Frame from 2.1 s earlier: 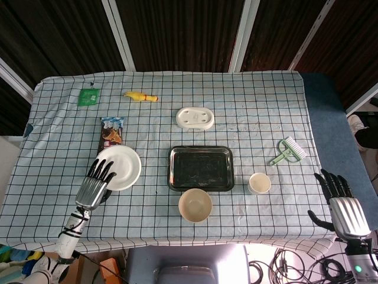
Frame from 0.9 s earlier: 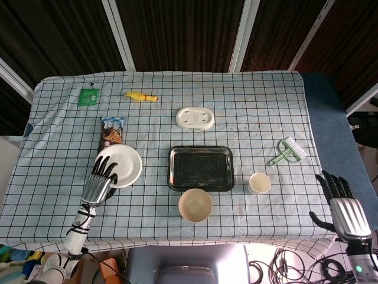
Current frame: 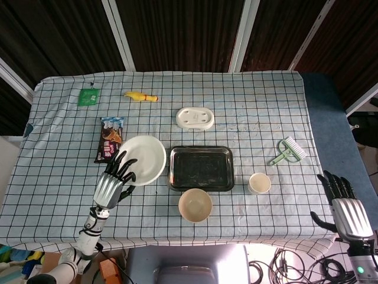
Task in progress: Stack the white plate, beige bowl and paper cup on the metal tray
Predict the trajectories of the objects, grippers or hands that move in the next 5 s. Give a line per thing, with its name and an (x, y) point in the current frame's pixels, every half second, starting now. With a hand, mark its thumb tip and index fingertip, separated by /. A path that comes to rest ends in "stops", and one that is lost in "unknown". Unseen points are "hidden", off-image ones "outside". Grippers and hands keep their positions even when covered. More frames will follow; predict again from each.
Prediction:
white plate: (141, 160) (181, 164) (190, 163) stops
beige bowl: (196, 205) (196, 205) (196, 205) (196, 205) (196, 205) (196, 205) (196, 205) (196, 205) (196, 205) (198, 204) (203, 201)
left robot hand: (133, 185)/(134, 180) (169, 187)/(171, 182) (178, 185)/(181, 180) (182, 183)/(193, 167) (187, 185)/(199, 164) (186, 187)/(199, 165) (177, 186)/(189, 161) (130, 191)/(136, 162) (99, 200)/(101, 170) (91, 201)/(90, 172) (88, 201)/(86, 170)
right robot hand: (311, 212)/(318, 175) (319, 208)/(330, 171) (329, 204)/(346, 167) (331, 204)/(349, 166) (330, 204)/(348, 166) (330, 204)/(348, 166) (326, 205)/(342, 168) (286, 218)/(286, 185) (234, 227)/(222, 206) (209, 223)/(203, 211) (206, 217)/(205, 213)

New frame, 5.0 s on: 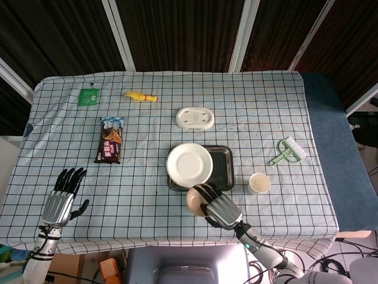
beige bowl: (203, 201) (207, 182) (200, 158) (194, 158) stops
white paper cup: (259, 183) (259, 183) (259, 183) (259, 183) (259, 183) (259, 183) (259, 183) (258, 181) (242, 167) (206, 153) (189, 154)
left robot hand: (88, 201)/(86, 170) (84, 201)/(81, 171) (77, 201)/(73, 172) (77, 201)/(72, 172) (79, 201)/(75, 172) (82, 202)/(79, 172) (83, 202)/(80, 173) (81, 202)/(77, 172) (80, 201)/(75, 172) (76, 201)/(71, 171) (75, 201)/(69, 171)
right robot hand: (206, 217)/(205, 213) (208, 201)/(209, 198) (199, 175)/(199, 171) (196, 177)/(192, 167) (218, 185)/(210, 168) (254, 195)/(247, 177) (263, 198)/(259, 186) (261, 191)/(259, 187) (247, 177)/(246, 172) (210, 162)/(209, 158) (193, 163)/(191, 158)

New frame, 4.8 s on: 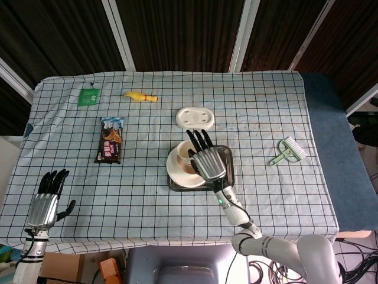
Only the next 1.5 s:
left robot hand: (74, 201)/(68, 171) (76, 201)/(70, 172) (73, 202)/(68, 172) (61, 211)/(55, 180)
right robot hand: (192, 160)/(191, 156) (195, 167)/(193, 162) (205, 173)/(197, 151) (264, 199)/(261, 168)

